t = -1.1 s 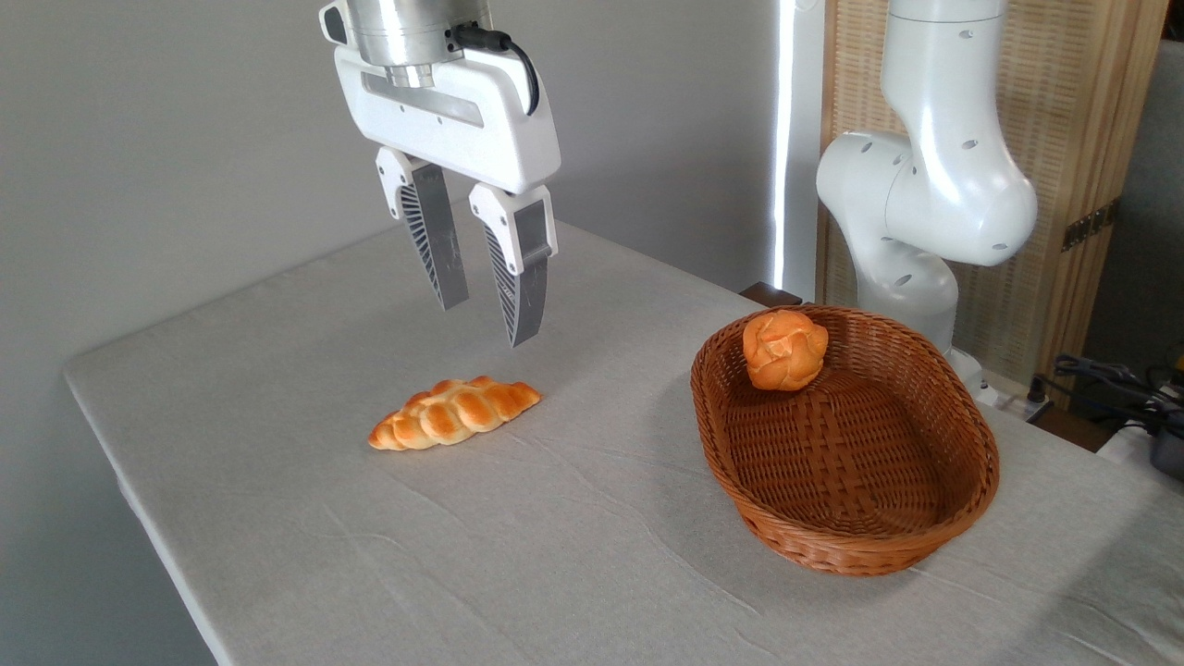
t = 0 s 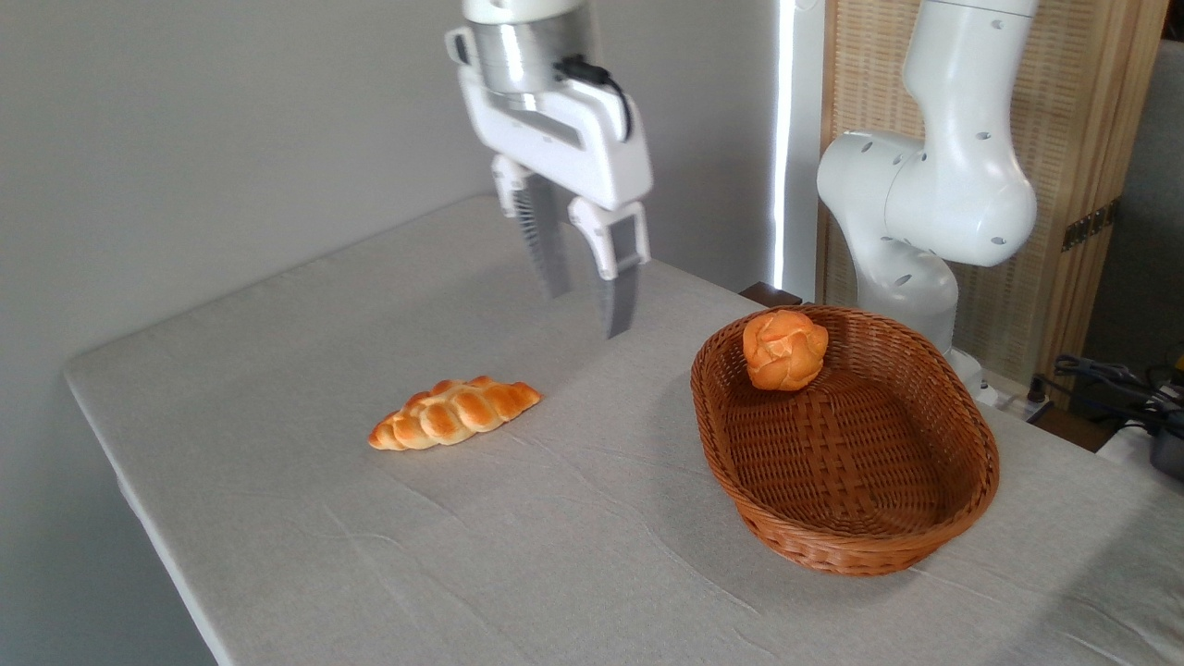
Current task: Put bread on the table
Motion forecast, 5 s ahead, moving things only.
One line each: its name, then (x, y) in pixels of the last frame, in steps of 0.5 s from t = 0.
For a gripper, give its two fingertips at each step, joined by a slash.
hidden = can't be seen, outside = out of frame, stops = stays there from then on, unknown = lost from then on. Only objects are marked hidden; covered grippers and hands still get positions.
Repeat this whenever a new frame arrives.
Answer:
round knotted bread roll: (784, 350) (784, 350) (784, 350) (784, 350) (787, 352) (790, 354) (790, 355) (786, 357) (631, 279) (547, 374) (462, 468)
robot gripper: (559, 296)/(616, 335) (694, 305)/(755, 350) (733, 316)/(790, 370) (747, 333)/(799, 383) (755, 341)/(803, 388) (761, 349)/(805, 392) (764, 353)/(797, 388) (764, 357)/(781, 372) (609, 272)/(623, 289) (528, 368)/(535, 387) (448, 464)/(446, 485)

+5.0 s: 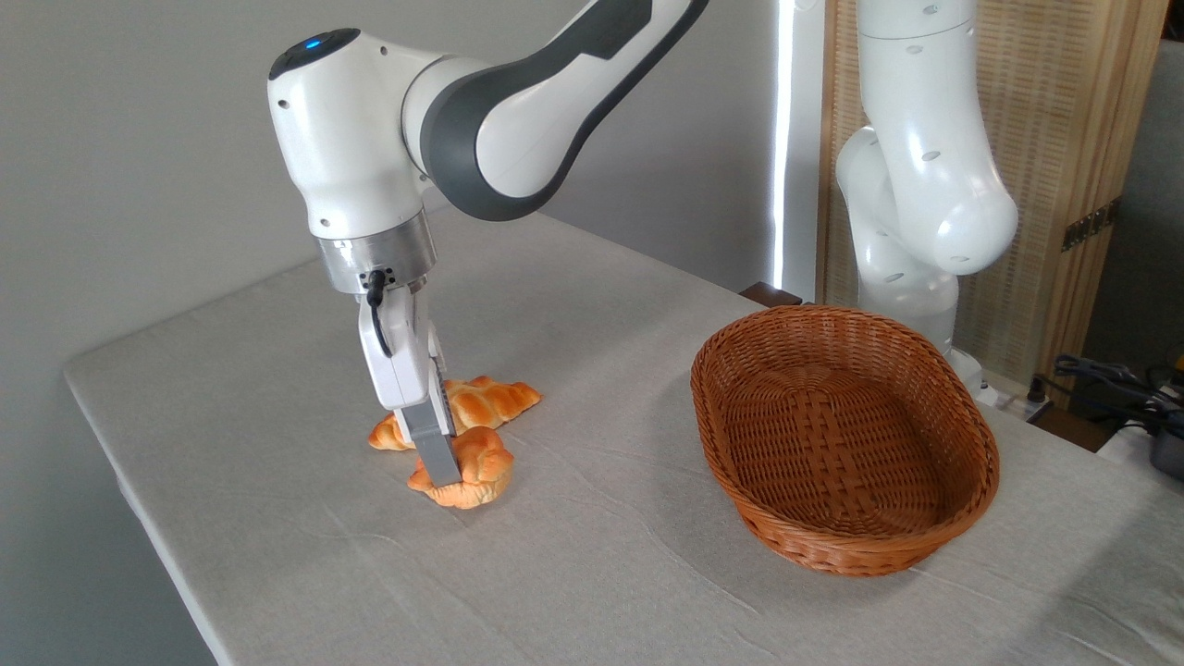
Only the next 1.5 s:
robot gripper: (448, 464)/(446, 485) (446, 429)/(446, 481) (438, 364)/(448, 414) (434, 321)/(482, 362)

